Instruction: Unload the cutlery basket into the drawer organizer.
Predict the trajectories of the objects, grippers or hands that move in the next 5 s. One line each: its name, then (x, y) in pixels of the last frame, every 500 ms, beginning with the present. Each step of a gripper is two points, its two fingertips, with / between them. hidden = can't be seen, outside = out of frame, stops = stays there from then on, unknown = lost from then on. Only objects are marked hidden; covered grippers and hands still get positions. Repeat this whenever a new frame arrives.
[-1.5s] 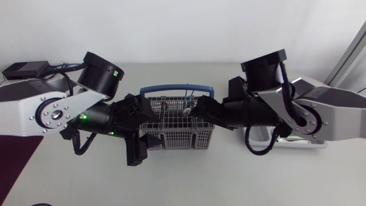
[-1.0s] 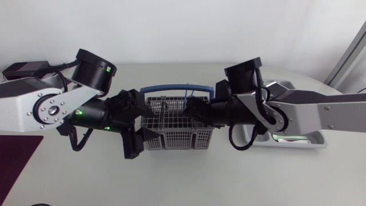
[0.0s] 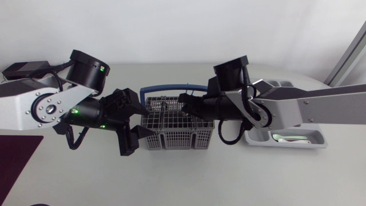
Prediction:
robot's left gripper: (149, 118)/(155, 144) (150, 121)/(156, 147) (153, 122)/(158, 150) (156, 127)/(161, 155) (152, 126)/(158, 155) (151, 129)/(156, 159) (149, 128)/(155, 157) (144, 128)/(151, 156) (139, 136)/(146, 165) (150, 155)/(153, 165) (148, 139)/(150, 143)
robot's right gripper: (182, 110)/(186, 111) (182, 107)/(182, 107) (186, 102)/(186, 102) (196, 98)/(196, 98) (264, 110)/(264, 110) (290, 126)/(290, 126) (284, 133)/(287, 133) (264, 125)/(284, 124) (230, 99)/(247, 104) (213, 91)/(216, 92) (211, 104)/(211, 104)

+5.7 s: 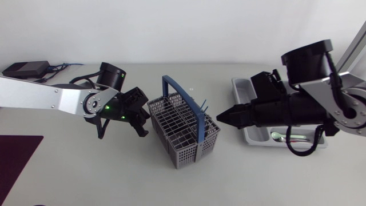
robot's left gripper: (148, 119)/(152, 124) (139, 115)/(148, 129) (139, 113)/(148, 128) (139, 114)/(148, 130) (139, 116)/(148, 132) (148, 113)/(156, 128) (146, 105)/(156, 118) (136, 103)/(147, 118) (137, 109)/(148, 124) (148, 122)/(154, 144) (155, 123)/(159, 146)
robot's right gripper: (217, 119)/(221, 118) (209, 114)/(222, 110) (199, 110)/(208, 107) (199, 107)/(205, 105) (215, 105)/(222, 103) (215, 122)/(222, 121) (208, 128)/(214, 126) (205, 119)/(212, 115) (195, 114)/(201, 107) (194, 119)/(199, 111) (192, 119)/(198, 112)

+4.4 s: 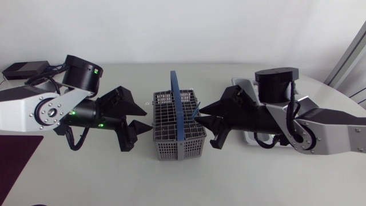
blue chopstick: (190, 121) (190, 121) (190, 121) (190, 121) (192, 115) (197, 110) (221, 94) (256, 73) (260, 96) (259, 111) (255, 113)
robot's left gripper: (147, 119)/(154, 140) (153, 123)/(158, 146) (156, 121)/(160, 143) stops
robot's right gripper: (194, 120)/(199, 112) (193, 119)/(198, 112) (192, 114)/(195, 110) (194, 110)/(194, 110) (198, 103)/(198, 102) (205, 96)/(205, 96) (214, 83)/(214, 83) (263, 56)/(263, 56) (266, 77)/(266, 77) (259, 94)/(259, 94) (250, 96)/(250, 96)

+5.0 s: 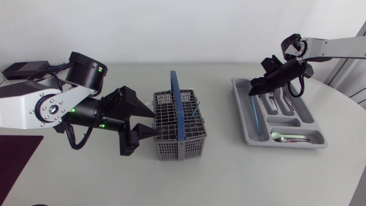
blue chopstick: (191, 117) (191, 117) (191, 117) (191, 115) (192, 113) (193, 111) (202, 96) (255, 86) (274, 88) (268, 98) (258, 111)
robot's right gripper: (250, 96)/(250, 96) (242, 76)/(256, 71) (208, 113)/(219, 99) (193, 119)/(203, 105) (192, 113)/(197, 106) (194, 104)/(194, 104) (203, 85)/(203, 85) (263, 70)/(263, 70) (281, 76)/(281, 76) (263, 91)/(263, 91) (250, 104)/(250, 104)

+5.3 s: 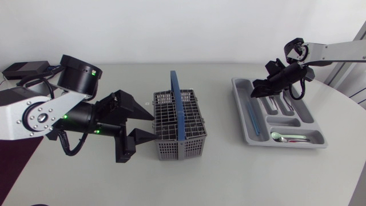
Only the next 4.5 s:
gray cutlery basket with blue handle: (180, 122) (178, 122) (177, 122) (177, 122) (184, 123) (189, 123) (185, 115) (184, 115) (184, 117) (184, 119)
robot's left gripper: (154, 123)/(159, 149) (151, 123)/(156, 149) (145, 126)/(150, 144) (147, 134)/(149, 140) (166, 151)/(167, 157) (139, 104)/(142, 108) (145, 98)/(148, 101) (158, 98)/(160, 101) (145, 113)/(147, 116) (144, 111)/(146, 114)
robot's right gripper: (251, 97)/(256, 98) (235, 90)/(251, 88) (215, 118)/(220, 115) (199, 134)/(199, 134) (220, 133)/(220, 133) (218, 148)/(218, 148) (218, 113)/(218, 113) (219, 113)/(219, 113) (216, 113)/(216, 113) (229, 123)/(229, 123)

